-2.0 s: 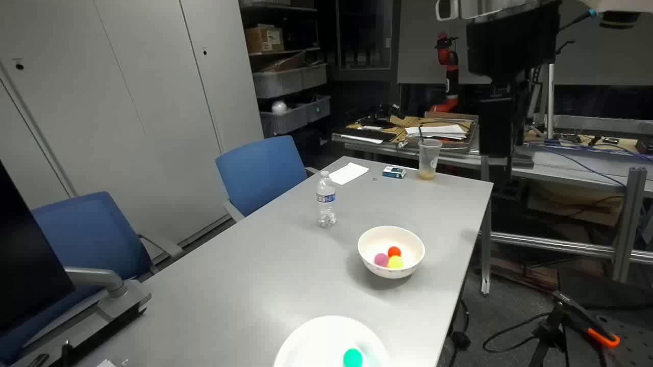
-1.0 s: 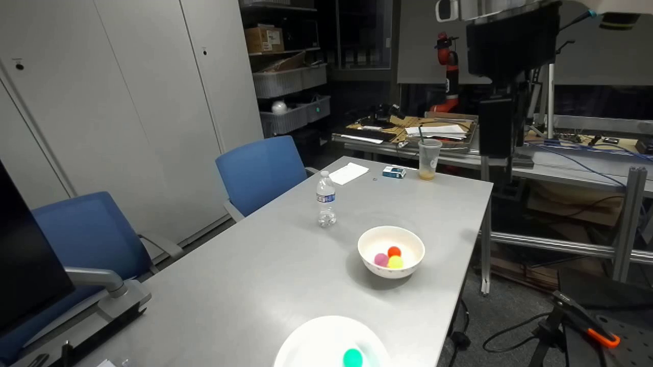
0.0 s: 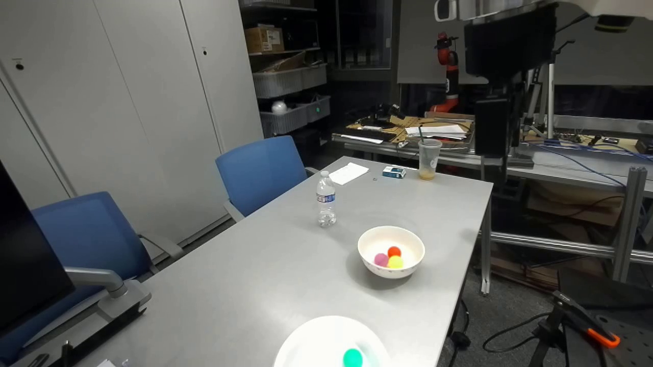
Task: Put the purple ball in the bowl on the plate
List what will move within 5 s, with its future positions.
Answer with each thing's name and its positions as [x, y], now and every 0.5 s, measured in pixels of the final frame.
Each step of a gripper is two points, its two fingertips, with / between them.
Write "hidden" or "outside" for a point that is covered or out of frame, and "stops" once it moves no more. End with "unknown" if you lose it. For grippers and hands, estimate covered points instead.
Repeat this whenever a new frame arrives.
gripper: [508, 143]/[494, 175] [504, 144]/[490, 176] [498, 147]/[483, 177] [463, 157]/[439, 179] [439, 180]/[411, 199] [437, 182]/[410, 201] [429, 190]/[408, 208] [430, 196]/[410, 214] [421, 203]/[404, 222] [395, 211]/[383, 232] [389, 213]/[379, 233]

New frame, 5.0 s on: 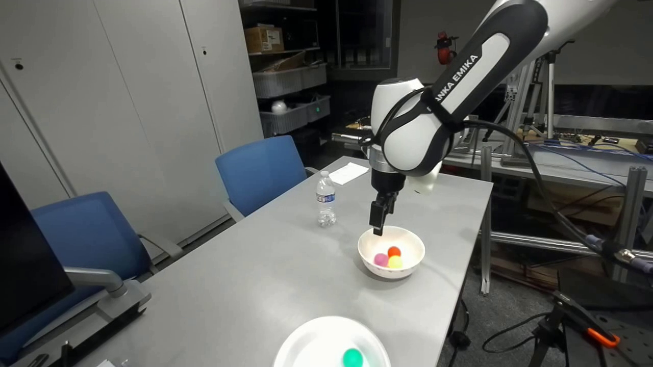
purple ball: [381, 260] [381, 260] [381, 260] [381, 260] [381, 260] [381, 260] [381, 261] [382, 256] [375, 229] [350, 223] [326, 254]
gripper: [389, 213]/[379, 233] [392, 227]/[385, 249] [392, 235]/[388, 258] [386, 240]/[383, 263] [382, 245]/[379, 267] [384, 248]/[381, 270] [382, 257]/[381, 267] [382, 252]/[381, 262] [377, 225]/[376, 235] [349, 216]/[350, 227] [325, 245]/[327, 258]

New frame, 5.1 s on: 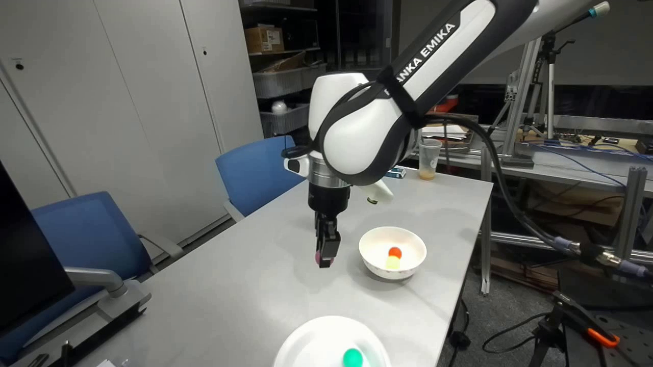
purple ball: [322, 258] [323, 304] [331, 327] [334, 331] [330, 340] [328, 344] [326, 349] stops
gripper: [322, 251]/[325, 264] [318, 300]/[324, 314] [330, 323]/[336, 337] [331, 325]/[337, 339] [327, 327]/[336, 345] [318, 309]/[332, 338] [317, 285]/[332, 312] [337, 259]/[350, 285] [362, 244]/[372, 269] [365, 227]/[373, 254] [371, 222]/[376, 250]

